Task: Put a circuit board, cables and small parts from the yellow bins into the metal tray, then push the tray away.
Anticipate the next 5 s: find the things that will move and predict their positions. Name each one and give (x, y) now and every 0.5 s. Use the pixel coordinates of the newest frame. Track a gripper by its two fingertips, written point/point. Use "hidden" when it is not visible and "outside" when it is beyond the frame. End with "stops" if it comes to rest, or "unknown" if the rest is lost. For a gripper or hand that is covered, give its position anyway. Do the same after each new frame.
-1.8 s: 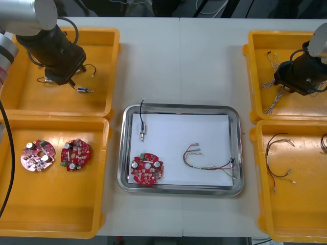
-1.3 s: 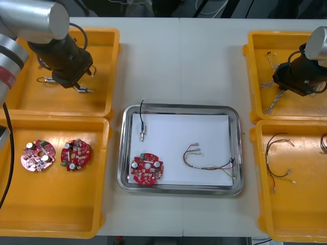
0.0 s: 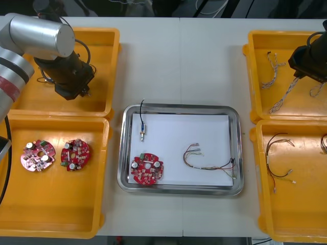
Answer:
small blue and silver solenoid: (81, 89) (81, 89) (78, 88) (77, 79) (78, 71) (86, 72) (90, 78) (90, 82) stops
twisted black and white cable: (287, 94) (292, 89) (295, 85) (294, 87) (293, 88) (293, 88) (293, 88) (293, 88) (293, 88) (293, 88) (294, 91)
robot's left gripper: (87, 91)/(84, 95) (87, 92)/(84, 95) (83, 90)/(79, 94) (75, 81)/(70, 84) (84, 74)/(78, 77) (93, 74)/(87, 76) (96, 81)/(90, 82) (95, 87)/(89, 87) (93, 85)/(86, 86) stops
robot's right gripper: (296, 77)/(296, 78) (303, 73)/(303, 73) (306, 69)/(306, 69) (305, 71)/(306, 72) (300, 71)/(314, 78) (304, 68)/(319, 76) (305, 71)/(321, 79) (298, 72)/(312, 81) (288, 87)/(300, 97) (283, 92)/(295, 102) (286, 95)/(290, 99)

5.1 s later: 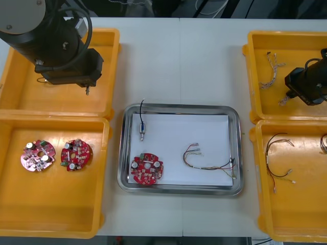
small blue and silver solenoid: (88, 82) (88, 82) (90, 74) (90, 70) (90, 71) (90, 72) (93, 77) stops
twisted black and white cable: (295, 91) (296, 92) (303, 75) (286, 67) (250, 70) (231, 96) (218, 113) (209, 119) (206, 125) stops
robot's left gripper: (93, 85)/(87, 86) (93, 85)/(87, 86) (93, 75)/(87, 76) (93, 74)/(87, 74) (92, 75)/(87, 75) (94, 76)/(88, 76) (97, 81)/(91, 80) (97, 82)/(92, 82) stops
robot's right gripper: (287, 97)/(288, 97) (290, 97)/(290, 97) (300, 86)/(300, 86) (293, 59)/(294, 59) (248, 75)/(249, 75) (232, 101)/(233, 101) (226, 114)/(226, 114) (213, 116)/(214, 116) (211, 126)/(211, 126) (208, 133)/(210, 124) (207, 135)/(210, 120)

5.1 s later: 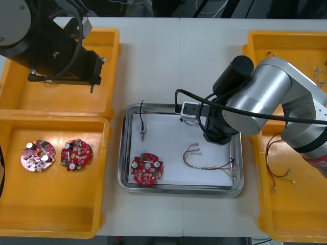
small blue and silver solenoid: (94, 79) (98, 85) (114, 96) (135, 109) (147, 117) (150, 119) (151, 123) (152, 126) stops
robot's left gripper: (98, 83)/(92, 83) (101, 88)/(95, 88) (117, 99)/(111, 100) (140, 113)/(134, 114) (152, 119)/(146, 119) (155, 123)/(150, 124) (158, 130)/(150, 130) (163, 128)/(147, 130) (159, 125)/(143, 126) (135, 110)/(116, 114) (112, 92)/(94, 94)
robot's right gripper: (208, 135)/(211, 120) (226, 125)/(232, 109) (258, 89)/(272, 76) (307, 98)/(326, 93) outside outside outside outside outside (324, 142)/outside (291, 140)/(308, 134)

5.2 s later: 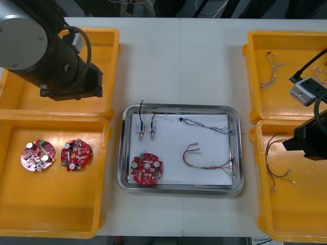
small blue and silver solenoid: (152, 126) (152, 126) (152, 126) (152, 126) (152, 126) (152, 126) (152, 126) (152, 127) (151, 123) (153, 115) (155, 108)
small blue and silver solenoid: (142, 125) (142, 125) (142, 125) (142, 125) (142, 125) (142, 125) (142, 125) (141, 126) (140, 122) (142, 115) (145, 107)
twisted black and white cable: (205, 126) (205, 126) (205, 126) (205, 126) (205, 126) (205, 126) (205, 126) (204, 127) (203, 123) (204, 115) (206, 107)
multicoloured wire harness: (207, 161) (207, 161) (207, 161) (207, 161) (207, 161) (207, 161) (207, 161) (207, 162) (206, 157) (207, 149) (209, 140)
round red circuit board: (147, 169) (147, 169) (147, 169) (147, 169) (147, 169) (147, 169) (147, 169) (147, 170) (145, 166) (147, 157) (150, 149)
metal tray with white liner: (180, 149) (180, 149) (180, 149) (180, 149) (180, 149) (180, 149) (180, 149) (180, 150) (179, 146) (180, 137) (182, 128)
robot's left gripper: (100, 95)/(81, 98) (68, 97)/(49, 100) (49, 105)/(30, 109) (38, 116)/(19, 120) stops
robot's right gripper: (284, 145)/(300, 136) (247, 166)/(257, 149) (215, 184)/(221, 164) (194, 196)/(194, 176) (184, 200)/(183, 180) (180, 204)/(180, 185) (179, 203)/(179, 185) (179, 195)/(179, 189) (178, 190)/(178, 184) (179, 182)/(179, 176) (182, 171)/(182, 166)

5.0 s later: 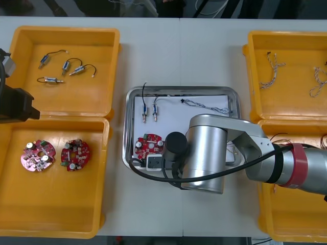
small blue and silver solenoid: (155, 108) (158, 95) (157, 82) (154, 71) (153, 62) (154, 51) (156, 42) (158, 37) stops
small blue and silver solenoid: (145, 107) (148, 95) (147, 82) (144, 71) (143, 63) (145, 52) (146, 42) (148, 37) stops
twisted black and white cable: (206, 107) (208, 97) (206, 85) (202, 73) (200, 62) (201, 51) (202, 43) (203, 40) stops
multicoloured wire harness: (209, 140) (210, 129) (207, 115) (204, 101) (204, 90) (204, 79) (204, 70) (205, 65) stops
round red circuit board: (150, 149) (151, 134) (149, 120) (147, 107) (148, 99) (150, 86) (151, 76) (152, 70) stops
metal tray with white liner: (182, 128) (184, 116) (181, 103) (179, 90) (179, 80) (179, 68) (180, 59) (181, 53) stops
robot's right gripper: (182, 171)/(182, 166) (182, 159)/(182, 154) (179, 143)/(180, 138) (176, 128)/(176, 123) (177, 116)/(177, 113) (178, 103)/(178, 99) (178, 92)/(178, 89) (179, 86)/(179, 82) (179, 91)/(181, 76) (181, 99)/(182, 82) (205, 123)/(208, 106)

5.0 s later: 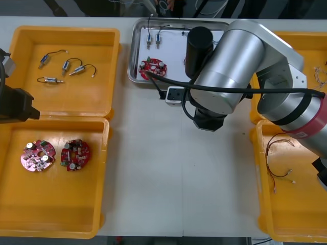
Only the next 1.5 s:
robot's right gripper: (205, 123)/(208, 106) (222, 115)/(231, 99) (277, 126)/(294, 117) (326, 135)/outside

